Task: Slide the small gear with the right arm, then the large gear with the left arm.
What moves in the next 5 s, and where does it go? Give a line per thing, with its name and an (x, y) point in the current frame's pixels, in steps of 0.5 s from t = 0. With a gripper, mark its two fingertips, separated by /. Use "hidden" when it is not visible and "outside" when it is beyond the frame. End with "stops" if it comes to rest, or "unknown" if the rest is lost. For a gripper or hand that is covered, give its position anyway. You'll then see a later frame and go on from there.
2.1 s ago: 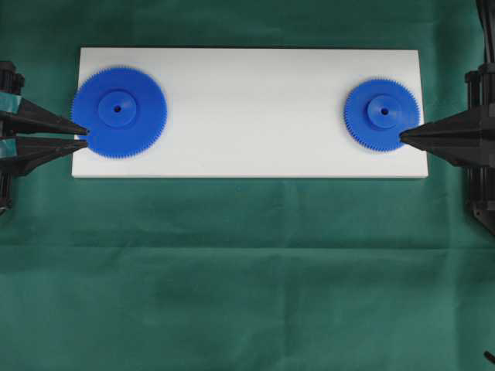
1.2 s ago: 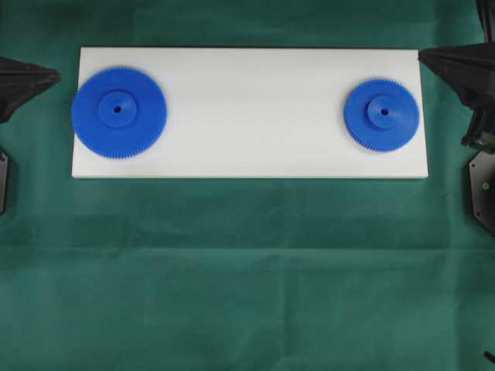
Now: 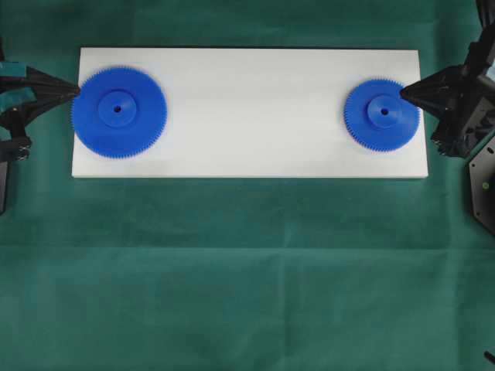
large blue gear: (119, 112) (119, 112) (119, 112) (119, 112) (119, 112) (117, 112) (106, 113) (96, 115) stops
small blue gear: (381, 114) (381, 114) (381, 114) (380, 113) (362, 111) (313, 110) (226, 114) (182, 120) (182, 121) (188, 122) (220, 118)
robot's right gripper: (401, 105)/(413, 85) (390, 117)/(403, 98) (383, 117)/(396, 99) (379, 118)/(392, 100) (374, 117)/(387, 99) (312, 120)/(323, 100) (220, 121)/(227, 99) (182, 132)/(187, 108) (182, 132)/(187, 108) (182, 132)/(187, 108) (220, 130)/(226, 107)

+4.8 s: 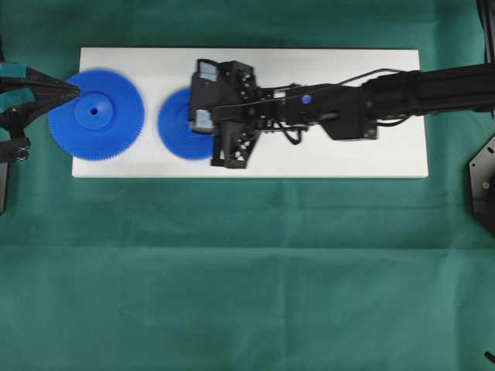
small blue gear: (195, 124) (267, 113) (331, 118) (363, 120) (388, 122) stops
robot's left gripper: (76, 85)/(76, 85) (76, 85)/(76, 85) (74, 84)/(74, 84) (74, 84)/(74, 84) (74, 86)/(74, 86) (74, 87)/(74, 87) (75, 88)/(75, 88) (73, 92)/(73, 92) (88, 97)/(88, 97) (94, 102)/(94, 102) (98, 96)/(98, 96)
robot's right gripper: (197, 134)/(202, 110) (275, 121)/(285, 101) (342, 129)/(354, 110) (386, 131)/(399, 114) (393, 132)/(407, 115) (387, 111)/(400, 92) (392, 99)/(404, 78) stops

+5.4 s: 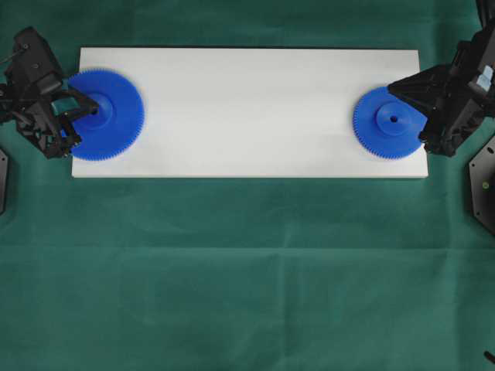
large blue gear: (96, 115) (96, 115) (96, 115) (95, 116) (96, 114) (127, 113) (228, 110) (313, 117) (322, 118) (285, 120) (222, 117)
small blue gear: (391, 123) (391, 123) (391, 123) (391, 123) (391, 123) (391, 123) (391, 123) (395, 123) (405, 124) stops
robot's left gripper: (97, 99)/(97, 99) (97, 108)/(97, 108) (91, 114)/(91, 114) (90, 113)/(90, 113) (88, 111)/(88, 111) (113, 114)/(113, 114) (228, 113)/(228, 113) (319, 119)/(319, 119) (329, 119)/(329, 119) (302, 122)/(302, 122) (214, 118)/(214, 118)
robot's right gripper: (390, 101)/(401, 80) (390, 101)/(401, 80) (390, 103)/(402, 82) (390, 103)/(402, 82) (389, 105)/(400, 84) (389, 105)/(400, 84) (388, 108)/(399, 86) (390, 112)/(401, 90) (396, 112)/(406, 91) (397, 112)/(407, 91) (394, 117)/(404, 94)

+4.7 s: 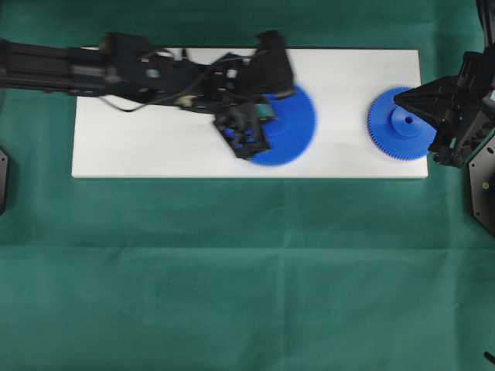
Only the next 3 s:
large blue gear: (270, 121) (190, 116) (132, 120) (113, 123) (101, 128) stops
robot's left gripper: (270, 122)/(270, 122) (177, 118)/(177, 118) (114, 123)/(114, 123) (103, 123)/(103, 123) (103, 111)/(103, 111) (111, 100)/(111, 100) (116, 104)/(116, 104)
robot's right gripper: (397, 112)/(407, 91) (392, 116)/(402, 94) (380, 115)/(389, 92) (373, 117)/(382, 95) stops

